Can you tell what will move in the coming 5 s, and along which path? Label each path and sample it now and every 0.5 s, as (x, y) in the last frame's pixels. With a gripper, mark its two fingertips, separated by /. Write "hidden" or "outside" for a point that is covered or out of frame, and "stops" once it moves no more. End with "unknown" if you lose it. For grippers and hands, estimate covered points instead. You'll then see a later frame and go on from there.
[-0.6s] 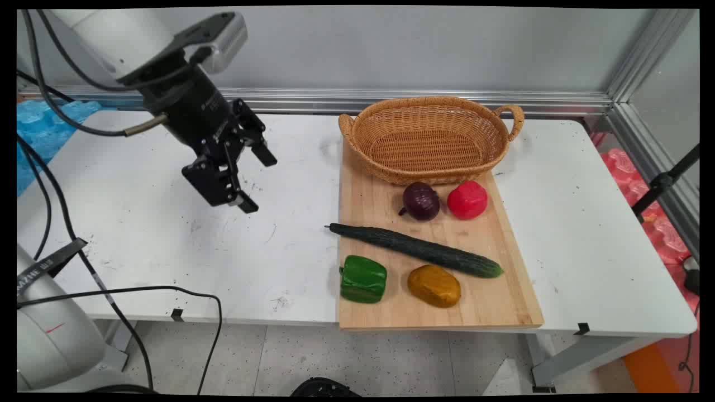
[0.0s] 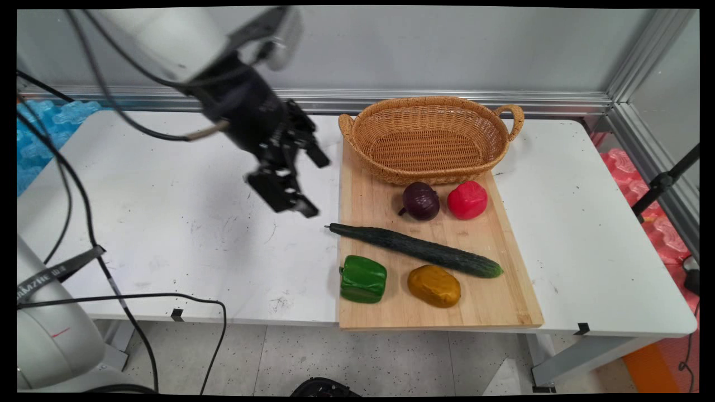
yellow-brown potato: (433, 286) (433, 286) (433, 286) (433, 286) (433, 288) (435, 282) (437, 271) (435, 234) (417, 170) (411, 140) (407, 115)
black robot gripper: (314, 214)/(326, 164) (352, 244)/(360, 196) (390, 273)/(394, 229) (421, 297)/(422, 257) (427, 303)/(427, 267) (431, 299)/(430, 267) (433, 287)/(432, 259) (430, 251)/(431, 224) (420, 184)/(419, 159) (418, 153)/(413, 129) (417, 127)/(410, 105)

